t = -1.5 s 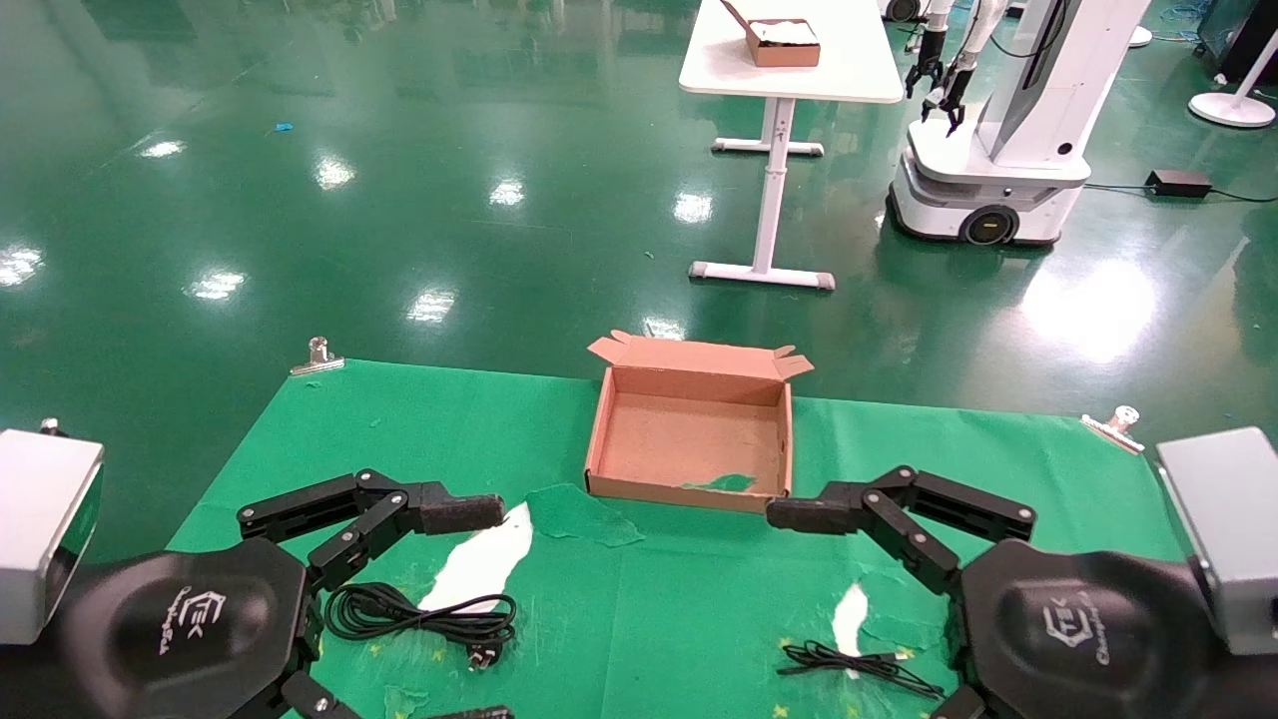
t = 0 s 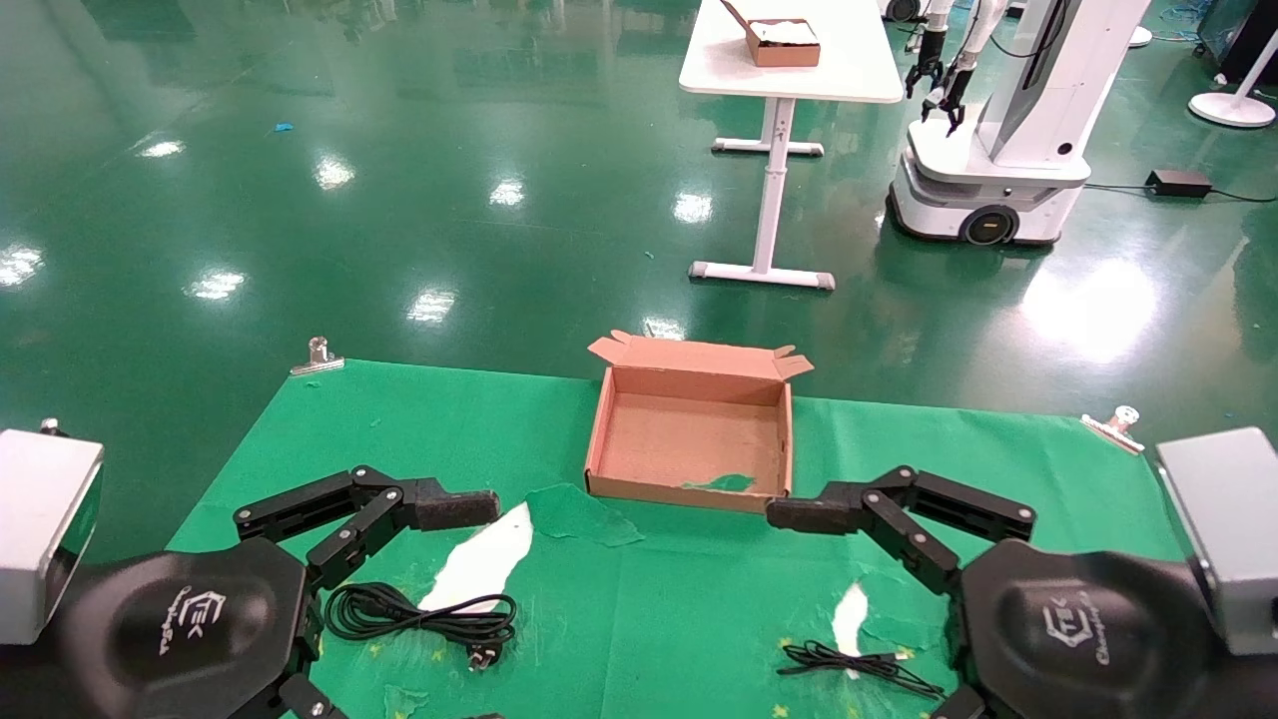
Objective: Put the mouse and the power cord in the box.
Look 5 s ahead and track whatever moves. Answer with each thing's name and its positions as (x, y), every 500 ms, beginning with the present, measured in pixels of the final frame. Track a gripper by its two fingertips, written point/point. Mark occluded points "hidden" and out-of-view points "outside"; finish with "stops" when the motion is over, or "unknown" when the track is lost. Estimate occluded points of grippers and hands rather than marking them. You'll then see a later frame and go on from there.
robot's left gripper: (483, 710)/(481, 534) (483, 710)/(481, 534) outside/(501, 615) outside/(468, 661) outside/(450, 632) (436, 646)/(431, 569) (422, 630)/(419, 556) (421, 627)/(418, 553) (421, 626)/(418, 553) (422, 623)/(419, 556) (426, 610)/(424, 567)
robot's right gripper: (780, 687)/(789, 515) (780, 687)/(789, 515) (790, 713)/(799, 551) outside/(846, 599) (849, 707)/(853, 592) (855, 704)/(861, 591) (864, 717)/(867, 606) (873, 690)/(869, 599) (858, 674)/(854, 593) (857, 671)/(853, 595) (852, 660)/(849, 606)

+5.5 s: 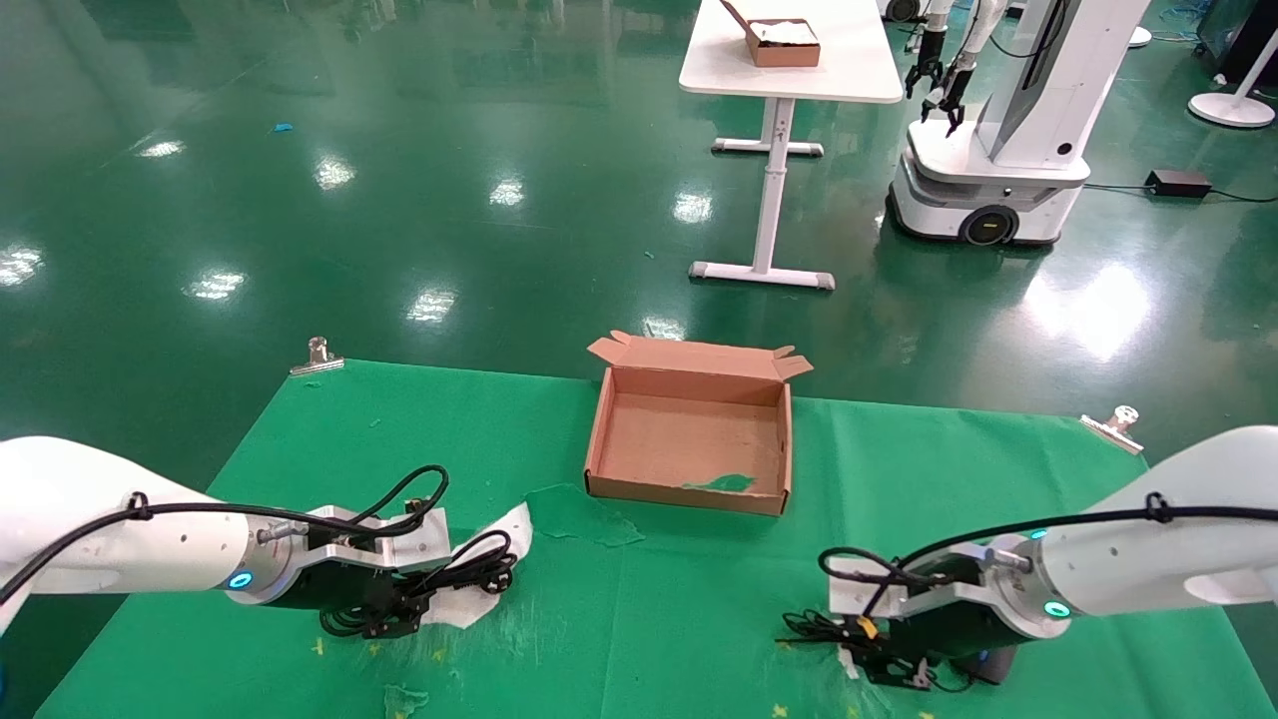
coiled black power cord: (421, 589) (549, 459) (633, 416) (675, 401) (657, 430) (650, 440) stops
black wired mouse: (927, 651) (974, 559) (977, 536) (947, 498) (868, 441) (735, 407) (697, 410) (729, 429) (743, 443) stops
robot's left gripper: (436, 588)/(436, 572) (556, 471)/(556, 461) (668, 399)/(671, 390) (672, 397)/(676, 384) (558, 355)/(557, 320) (383, 363)/(369, 303) (377, 370)/(360, 300) stops
robot's right gripper: (854, 632)/(853, 610) (916, 515)/(916, 508) (965, 462)/(965, 455) (950, 418)/(950, 411) (869, 356)/(869, 348) (700, 331)/(699, 324) (686, 375)/(686, 368) (709, 388)/(709, 380) (706, 394)/(706, 372) (685, 449)/(694, 397) (667, 494)/(693, 421)

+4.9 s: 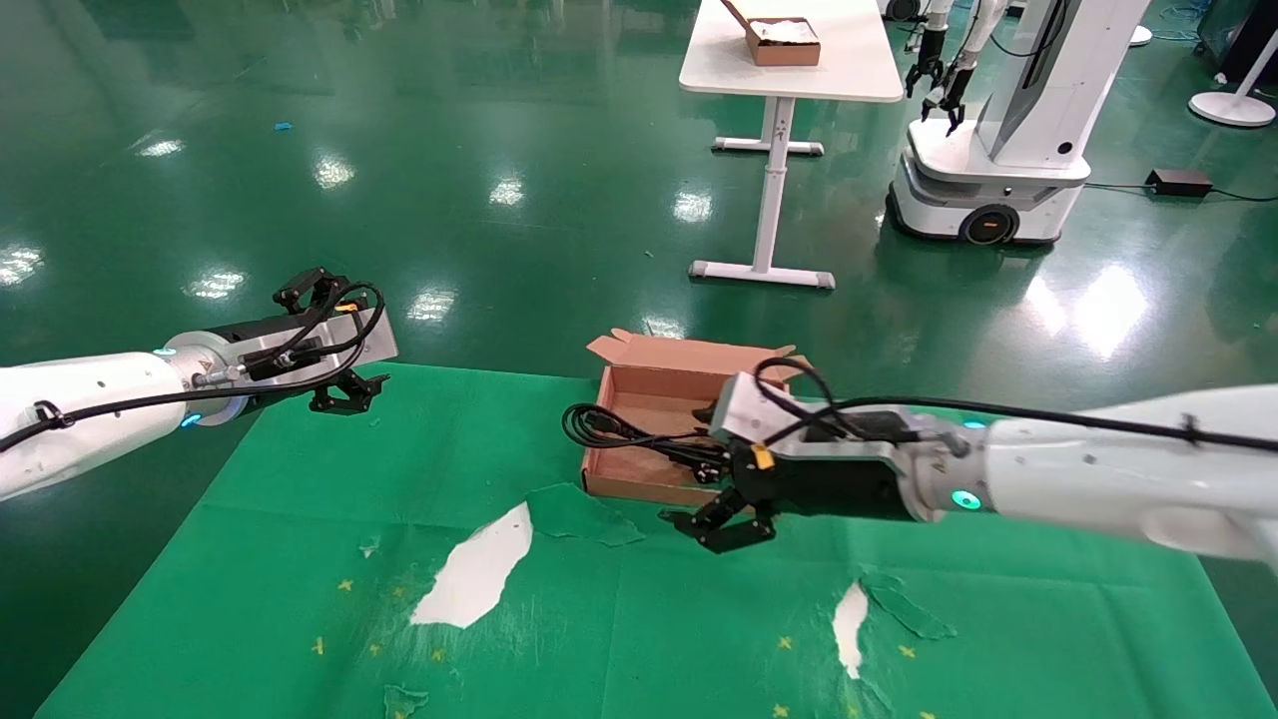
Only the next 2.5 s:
robot's left gripper: (376, 371)/(358, 300) (384, 380)/(365, 311) (452, 446)/(423, 378) (514, 491)/(479, 419) (539, 536)/(506, 444) (498, 672)/(489, 513)
robot's right gripper: (668, 488)/(692, 418) (676, 516)/(710, 430) (724, 579)/(752, 460) (778, 686)/(789, 515) stops

